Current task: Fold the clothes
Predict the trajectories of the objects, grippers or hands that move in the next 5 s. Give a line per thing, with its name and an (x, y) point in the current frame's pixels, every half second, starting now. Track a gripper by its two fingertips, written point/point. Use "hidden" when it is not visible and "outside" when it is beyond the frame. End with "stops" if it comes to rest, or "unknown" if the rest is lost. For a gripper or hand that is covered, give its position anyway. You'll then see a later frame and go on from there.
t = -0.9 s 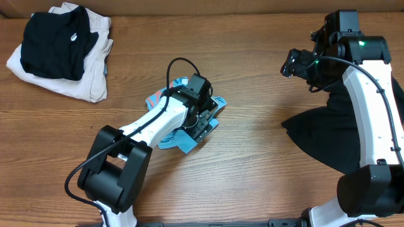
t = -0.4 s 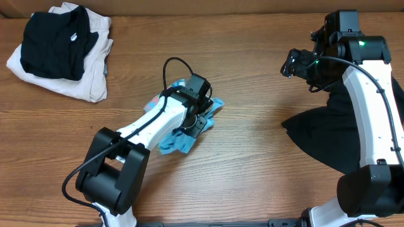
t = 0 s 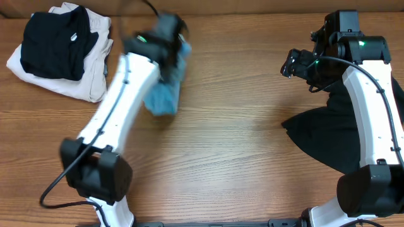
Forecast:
light blue printed T-shirt: (165, 77) (54, 24) hidden (18, 14) (35, 37) (42, 39) (50, 47) stops
robot's left gripper: (156, 66)/(157, 66) (30, 1)/(32, 1) outside (14, 27)/(16, 27) (53, 27)/(55, 27) (58, 31)/(60, 31) (62, 38)/(94, 40) (82, 13)/(112, 7) (91, 12)/(119, 4) stops
robot's right gripper: (282, 71)/(309, 81) (282, 71)/(309, 81) (282, 72)/(309, 82) (283, 71)/(308, 80) (283, 70)/(309, 80) (283, 71)/(309, 80) (283, 70)/(309, 80) (289, 65)/(316, 74) (322, 70)/(364, 80) (319, 67)/(361, 77) (299, 94)/(332, 96)

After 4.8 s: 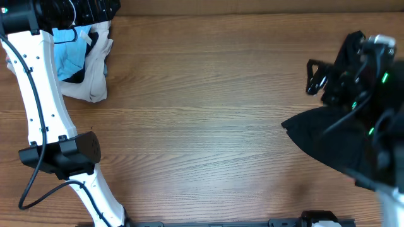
robot's left gripper: (91, 12)/(119, 3) (91, 12)/(119, 3) (91, 12)/(119, 3) (91, 12)/(119, 3) (91, 12)/(119, 3) outside/(143, 9) (93, 56)/(138, 67) (112, 110)/(148, 118) (107, 132)/(140, 132) stops
robot's right gripper: (307, 67)/(343, 72) (290, 118)/(318, 118) (288, 127)/(316, 130) (291, 126)/(319, 128) stops

